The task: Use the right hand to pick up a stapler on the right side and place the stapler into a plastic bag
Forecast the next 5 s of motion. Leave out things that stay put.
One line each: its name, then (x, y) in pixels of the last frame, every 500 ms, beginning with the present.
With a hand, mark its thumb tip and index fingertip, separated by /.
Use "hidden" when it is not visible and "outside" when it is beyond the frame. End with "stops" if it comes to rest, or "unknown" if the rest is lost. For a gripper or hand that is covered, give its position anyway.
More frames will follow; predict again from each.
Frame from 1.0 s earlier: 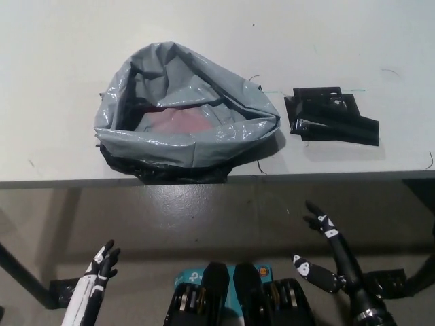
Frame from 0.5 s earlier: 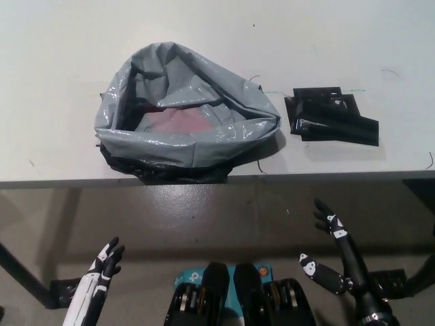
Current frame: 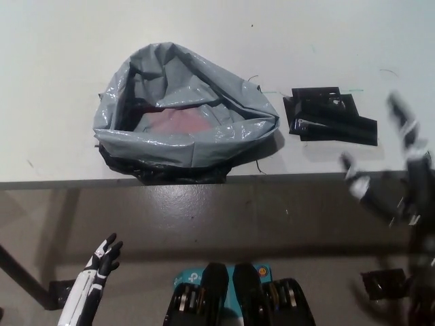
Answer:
black stapler: (336, 124) (336, 124) (336, 124) (336, 124) (336, 124) (336, 124) (336, 124) (336, 124) (339, 126) (340, 126) (350, 118)
left robot hand: (118, 264)/(115, 234) (118, 259)/(113, 228) (119, 251)/(115, 221) (118, 251)/(113, 221) (116, 251)/(113, 221) (115, 251)/(111, 220) (115, 250)/(111, 219) (116, 250)/(112, 220) (116, 256)/(112, 226) (115, 257)/(112, 227) (114, 260)/(111, 229)
right robot hand: (343, 156)/(391, 94) (328, 47)/(384, 0) (302, 90)/(307, 21) (311, 132)/(298, 75) (306, 139)/(293, 84) (310, 144)/(293, 91) (323, 149)/(298, 101) (326, 150)/(299, 105) (321, 133)/(321, 102) (320, 123)/(332, 101) (336, 101)/(353, 96)

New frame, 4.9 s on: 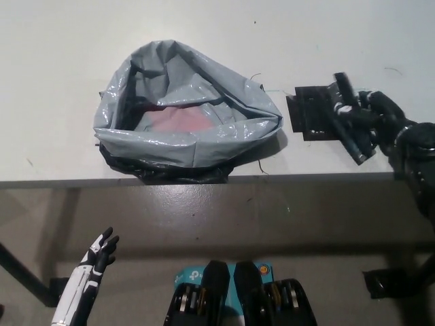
black stapler: (351, 119) (347, 112) (321, 87) (279, 29) (192, 109) (195, 130) stops
left robot hand: (114, 259)/(111, 228) (113, 263)/(110, 232) (111, 263)/(109, 232) (111, 262)/(109, 232) (114, 264)/(113, 233) (118, 264)/(118, 234) (121, 259)/(121, 229) (123, 257)/(124, 228) (125, 258)/(125, 228) (127, 250)/(128, 219) (130, 238)/(130, 209)
right robot hand: (335, 107)/(353, 99) (340, 78)/(351, 83) (313, 57)/(325, 60) (273, 8)/(279, 10) (176, 98)/(181, 65) (177, 105)/(184, 83) (171, 63)/(181, 31) (210, 70)/(220, 11) (290, 163)/(308, 76) (297, 257)/(331, 173) (285, 258)/(322, 194)

